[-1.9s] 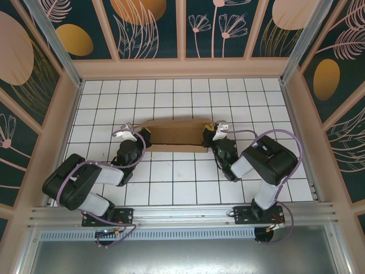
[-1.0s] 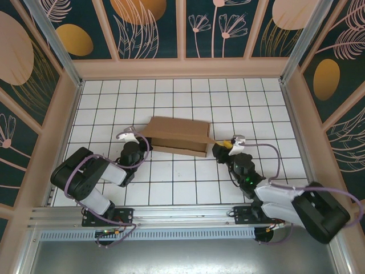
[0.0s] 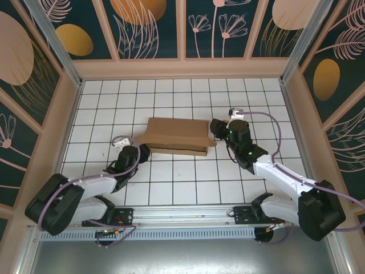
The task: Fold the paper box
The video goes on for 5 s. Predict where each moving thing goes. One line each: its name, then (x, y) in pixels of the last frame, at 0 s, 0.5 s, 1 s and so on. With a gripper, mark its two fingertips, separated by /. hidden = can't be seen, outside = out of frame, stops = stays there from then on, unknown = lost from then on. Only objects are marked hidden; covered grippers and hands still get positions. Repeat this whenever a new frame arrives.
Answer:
robot's left gripper: (138, 150)/(145, 146) (119, 142)/(126, 138) (102, 136)/(109, 132) (116, 115)/(124, 111) (129, 135)/(137, 130) (133, 139)/(140, 134) (136, 143)/(140, 140) (128, 140)/(135, 134) (134, 136)/(142, 131) (142, 141)/(149, 137) (145, 141)/(148, 139)
robot's right gripper: (215, 120)/(223, 121) (208, 124)/(219, 125) (204, 122)/(216, 122) (199, 132)/(211, 130) (200, 133)/(212, 133) (197, 134)/(207, 136) (198, 137)/(203, 138) (201, 136)/(207, 137) stops

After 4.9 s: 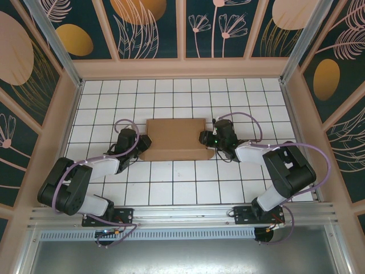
robot's left gripper: (145, 141)/(148, 139) (136, 132)/(143, 129) (157, 132)/(158, 131) (158, 139)/(159, 139) (159, 139)/(159, 139) (156, 137)/(156, 137) (154, 138)/(156, 137) (147, 125)/(154, 123) (135, 125)/(144, 121) (141, 130)/(148, 128) (146, 126)/(148, 125)
robot's right gripper: (201, 136)/(208, 137) (202, 135)/(214, 135) (175, 156)/(182, 142) (171, 158)/(173, 144) (168, 154)/(169, 142) (169, 147)/(169, 144) (170, 148)/(171, 142) (182, 136)/(189, 126) (204, 112)/(215, 109) (201, 122)/(210, 124) (203, 129)/(211, 133)

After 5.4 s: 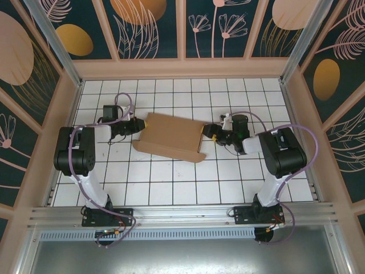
brown cardboard box: (171, 138) (170, 138) (170, 138) (170, 138) (173, 137) (176, 134) (177, 131) (177, 133) (177, 132) (178, 128) (177, 124)
robot's left gripper: (145, 125)/(145, 125) (145, 125)/(145, 125) (145, 125)/(145, 125) (144, 125)/(144, 125) (142, 126)/(144, 124) (146, 115)/(153, 116) (153, 126)/(161, 135) (158, 128)/(164, 139) (161, 137)/(165, 149) (162, 129)/(167, 140) (164, 129)/(165, 141)
robot's right gripper: (201, 130)/(208, 135) (199, 133)/(206, 138) (196, 135)/(205, 141) (192, 136)/(201, 143) (192, 134)/(195, 139) (198, 133)/(200, 139) (200, 129)/(202, 134) (200, 130)/(203, 135) (201, 131)/(203, 136) (202, 127)/(204, 133) (202, 127)/(204, 132)

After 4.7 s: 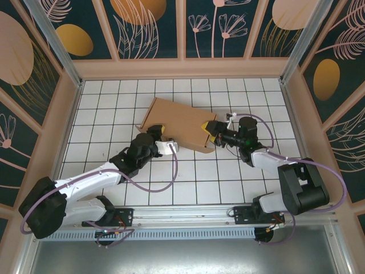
brown cardboard box: (178, 125) (176, 124) (173, 123) (171, 125) (179, 131) (180, 150) (182, 154) stops
robot's left gripper: (163, 127)/(167, 140) (164, 127)/(165, 139) (162, 120)/(163, 130) (160, 122)/(160, 129) (164, 126)/(165, 135) (166, 145)/(166, 154) (173, 143)/(173, 158) (175, 135)/(174, 156) (176, 125)/(178, 148) (171, 101)/(185, 120) (174, 119)/(174, 119)
robot's right gripper: (202, 127)/(204, 132) (201, 126)/(203, 132) (200, 125)/(201, 132) (199, 126)/(202, 136) (222, 122)/(232, 128) (233, 120)/(245, 121) (214, 131)/(226, 130) (214, 132)/(225, 131) (214, 128)/(226, 127) (216, 126)/(219, 126) (203, 138)/(203, 138)

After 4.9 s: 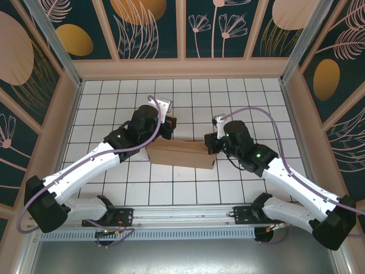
brown cardboard box: (181, 154) (181, 154) (180, 153) (176, 153) (175, 152) (175, 152) (175, 152) (175, 152) (175, 152) (174, 149) (172, 140)
robot's left gripper: (175, 118)/(175, 118) (170, 129)/(170, 129) (167, 132)/(167, 132) (161, 130)/(171, 130) (147, 122)/(163, 122) (135, 133)/(153, 133) (130, 138)/(148, 137) (131, 141)/(148, 140) (138, 142)/(149, 140) (141, 142)/(146, 140) (140, 130)/(144, 128)
robot's right gripper: (205, 136)/(206, 136) (200, 145)/(200, 145) (197, 144)/(201, 143) (208, 140)/(219, 140) (207, 143)/(217, 143) (206, 144)/(216, 144) (206, 147)/(216, 147) (206, 147)/(216, 147) (204, 146)/(212, 146) (202, 144)/(208, 145) (201, 135)/(207, 137)

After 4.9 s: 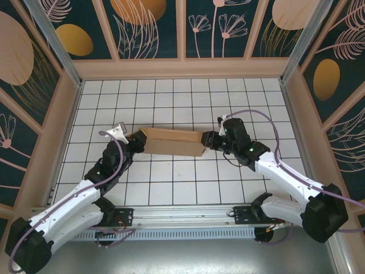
brown cardboard box: (171, 142) (177, 132) (184, 123) stops
robot's left gripper: (139, 133)/(143, 131) (145, 118)/(149, 116) (151, 116)/(155, 114) (148, 116)/(159, 110) (143, 110)/(158, 105) (136, 105)/(154, 105) (120, 109)/(141, 107) (123, 107)/(142, 107) (125, 106)/(141, 107) (133, 106)/(142, 108) (139, 99)/(147, 105)
robot's right gripper: (201, 138)/(207, 139) (207, 115)/(213, 117) (210, 112)/(215, 114) (206, 111)/(215, 114) (206, 106)/(216, 107) (215, 110)/(222, 103) (216, 117)/(220, 108) (218, 113)/(219, 111) (217, 110)/(219, 107) (216, 109)/(216, 109) (216, 109)/(216, 109)

